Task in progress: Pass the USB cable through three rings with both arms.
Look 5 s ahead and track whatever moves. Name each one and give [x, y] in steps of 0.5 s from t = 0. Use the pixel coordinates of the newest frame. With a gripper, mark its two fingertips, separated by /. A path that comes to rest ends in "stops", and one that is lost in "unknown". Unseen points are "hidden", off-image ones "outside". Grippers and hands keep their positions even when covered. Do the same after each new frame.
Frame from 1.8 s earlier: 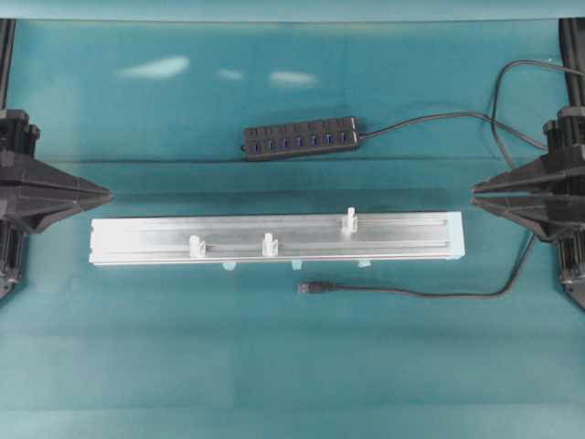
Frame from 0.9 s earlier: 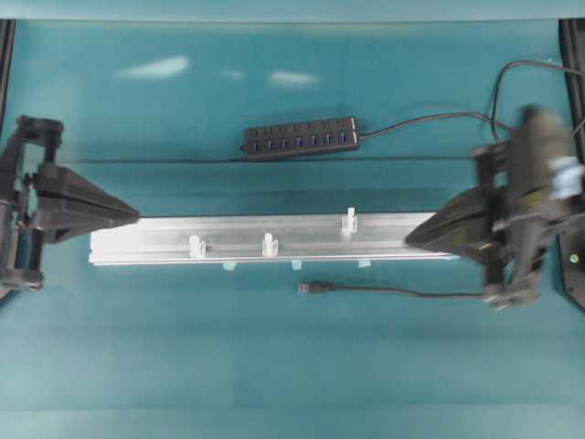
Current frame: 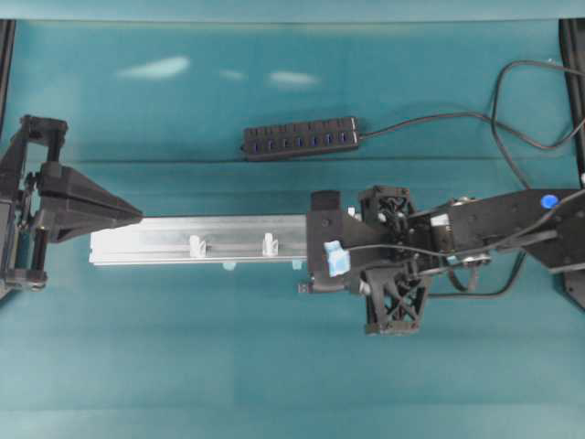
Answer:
robot's right gripper: [344, 277]/[344, 272] [333, 305]/[331, 248] [333, 302]/[330, 249] [336, 311]/[332, 260] [337, 315]/[334, 264] [337, 317]/[334, 267] [335, 300]/[335, 289] [336, 299]/[336, 294] [334, 292]/[334, 291] [334, 292]/[334, 292] [346, 259]/[346, 258]

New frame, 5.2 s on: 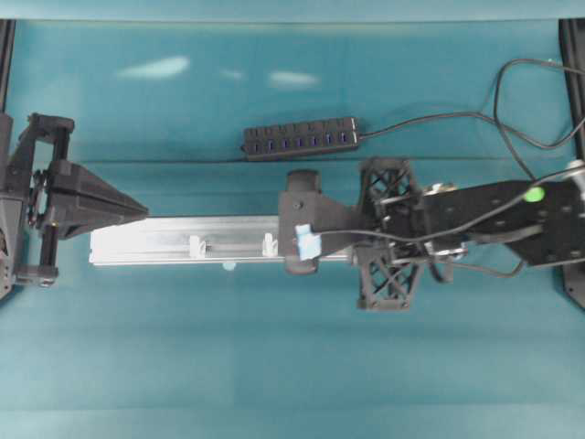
black USB cable: [508, 153] [514, 142] [520, 136] [519, 131] [516, 131] [515, 132] [512, 133] [508, 134] stops
robot's left gripper: [144, 210]/[144, 212] [143, 210]/[143, 211] [143, 210]/[143, 211] [143, 210]/[143, 211] [144, 210]/[144, 212] [145, 204]/[145, 206] [151, 204]/[151, 206] [177, 208]/[177, 209] [222, 199]/[222, 202] [275, 180]/[280, 233] [321, 193]/[326, 242]
robot's right gripper: [353, 240]/[353, 240] [388, 210]/[388, 210] [438, 200]/[438, 200] [427, 208]/[427, 207] [408, 207]/[408, 207] [397, 215]/[397, 215] [382, 218]/[382, 218] [370, 216]/[370, 216] [364, 215]/[364, 215] [361, 219]/[361, 219] [358, 221]/[358, 220]

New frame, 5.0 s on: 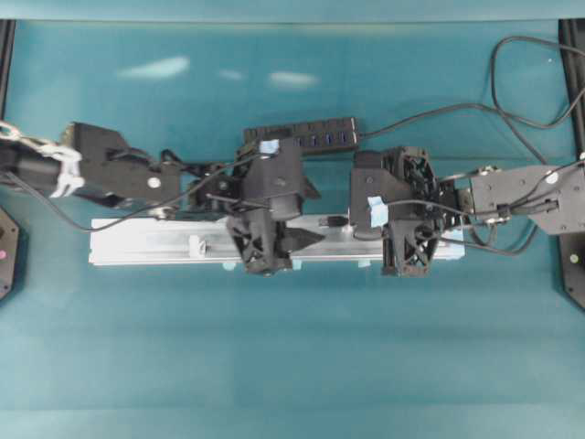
robot's left gripper: [321, 193]/[326, 242] [328, 201]/[333, 248] [334, 193]/[340, 239] [334, 198]/[339, 233] [339, 211]/[341, 223] [336, 211]/[337, 223] [324, 219]/[325, 230] [319, 214]/[320, 226] stops
robot's right gripper: [358, 221]/[358, 220] [354, 221]/[354, 221] [354, 221]/[354, 221] [354, 221]/[354, 221] [357, 220]/[357, 219] [358, 226]/[359, 215] [363, 244]/[366, 197] [351, 234]/[356, 185] [331, 232]/[335, 184] [328, 228]/[329, 205] [325, 221]/[325, 220]

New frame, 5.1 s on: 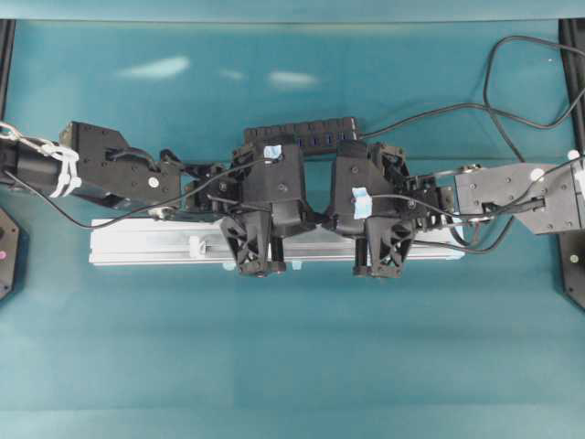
black USB cable: [498, 136] [495, 137] [495, 137] [494, 138] [493, 141] [491, 142] [489, 143] [486, 144] stops
robot's left gripper: [316, 215]/[317, 227] [312, 216]/[313, 228] [298, 194]/[303, 248] [244, 176]/[247, 234] [215, 166]/[217, 226] [192, 165]/[194, 226] [186, 164]/[187, 225] [185, 165]/[186, 226] [185, 167]/[186, 226] [197, 185]/[199, 240] [224, 218]/[225, 269]
robot's right gripper: [325, 221]/[325, 220] [319, 221]/[319, 220] [316, 220]/[316, 219] [322, 227]/[322, 226] [320, 235]/[320, 233] [314, 239]/[314, 237] [301, 242]/[301, 241] [291, 244]/[291, 243] [281, 243]/[281, 241] [274, 244]/[274, 243] [273, 245]/[273, 244]

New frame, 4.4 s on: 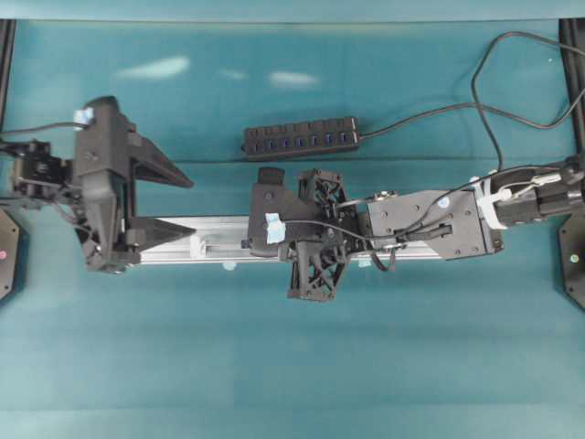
robot's left gripper: [191, 179]/[194, 235] [219, 214]/[220, 266] [241, 224]/[243, 273] [251, 227]/[252, 275] [252, 230]/[253, 271] [256, 227]/[258, 260] [258, 230]/[260, 259] [259, 239]/[260, 251] [260, 240]/[260, 251] [249, 240]/[250, 252] [238, 240]/[238, 252]
robot's right gripper: [274, 244]/[274, 242] [274, 245]/[274, 243] [272, 246]/[272, 244] [273, 246]/[273, 245] [273, 246]/[273, 245] [272, 246]/[273, 245] [272, 246]/[273, 245] [273, 246]/[273, 245] [277, 249]/[277, 245] [293, 275]/[298, 221] [291, 268]/[297, 214]

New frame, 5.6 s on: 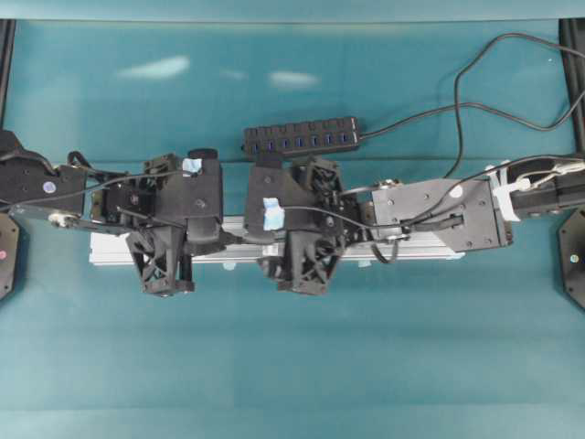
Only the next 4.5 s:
robot's left gripper: [225, 235]/[225, 247] [228, 233]/[228, 246] [228, 233]/[228, 246] [228, 233]/[228, 246] [228, 232]/[228, 245] [225, 231]/[225, 243] [188, 210]/[197, 264] [148, 201]/[154, 257] [136, 200]/[141, 256] [122, 196]/[126, 253]
robot's right gripper: [262, 262]/[269, 206] [243, 265]/[250, 209] [243, 269]/[248, 216] [238, 256]/[242, 224] [237, 241]/[238, 240] [237, 241]/[237, 239] [243, 237]/[243, 236] [246, 234]/[246, 232] [244, 239]/[244, 237] [242, 242]/[242, 240]

